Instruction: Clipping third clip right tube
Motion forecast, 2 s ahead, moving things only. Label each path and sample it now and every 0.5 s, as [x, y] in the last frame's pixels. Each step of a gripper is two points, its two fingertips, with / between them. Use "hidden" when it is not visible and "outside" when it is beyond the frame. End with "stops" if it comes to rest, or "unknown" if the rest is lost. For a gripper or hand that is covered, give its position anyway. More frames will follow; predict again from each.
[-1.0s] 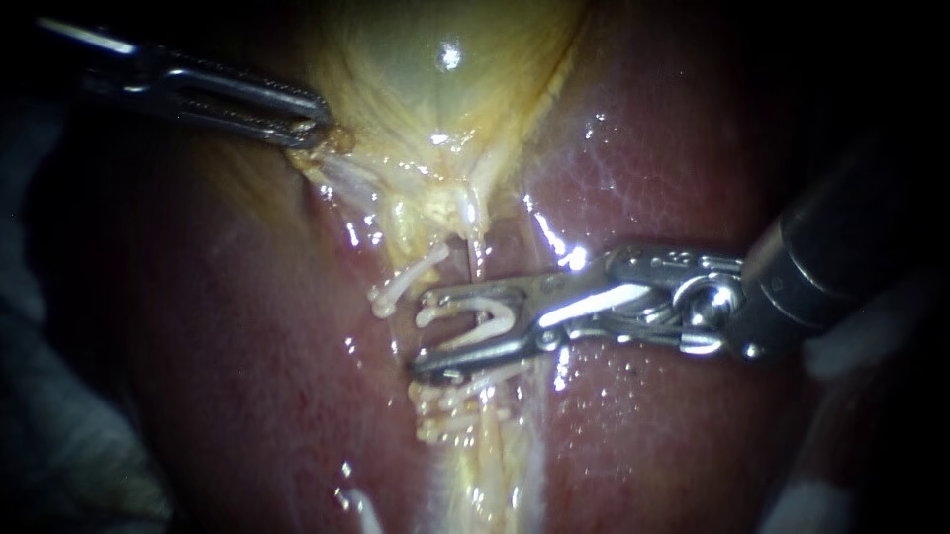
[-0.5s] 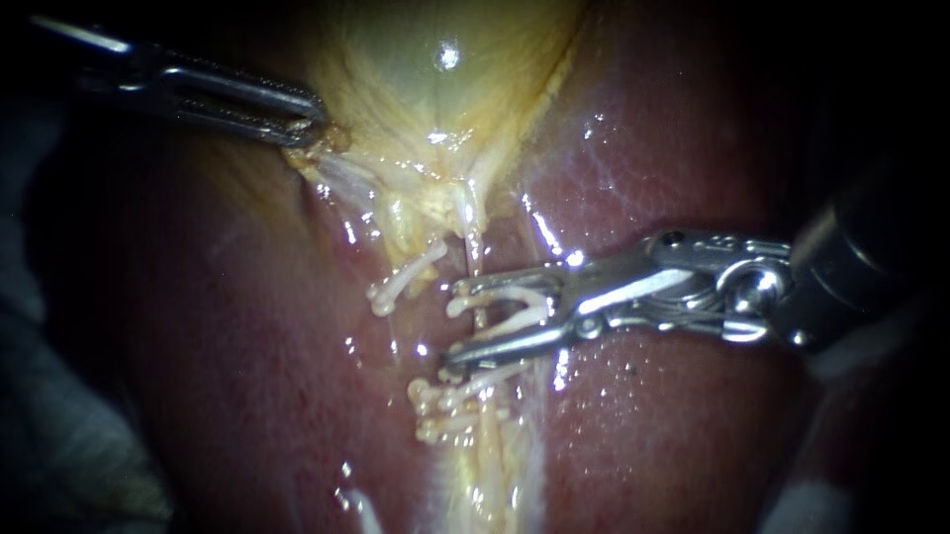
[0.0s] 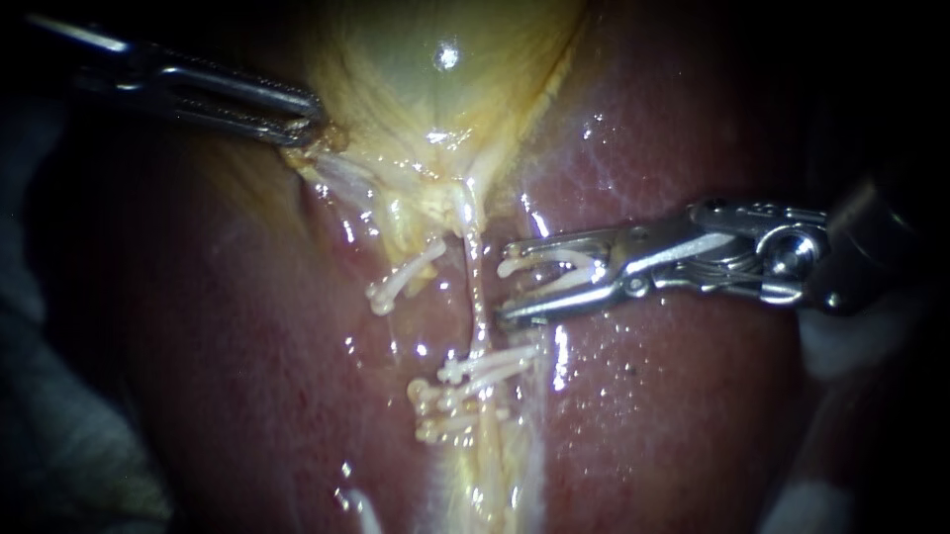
white surgical clip: [551, 277] [508, 282] [466, 274] [459, 263] [451, 252]
right gripper: [503, 249]/[496, 319] [462, 254]/[456, 319] [423, 240]/[410, 304] [414, 242]/[403, 284] [404, 243]/[396, 264]

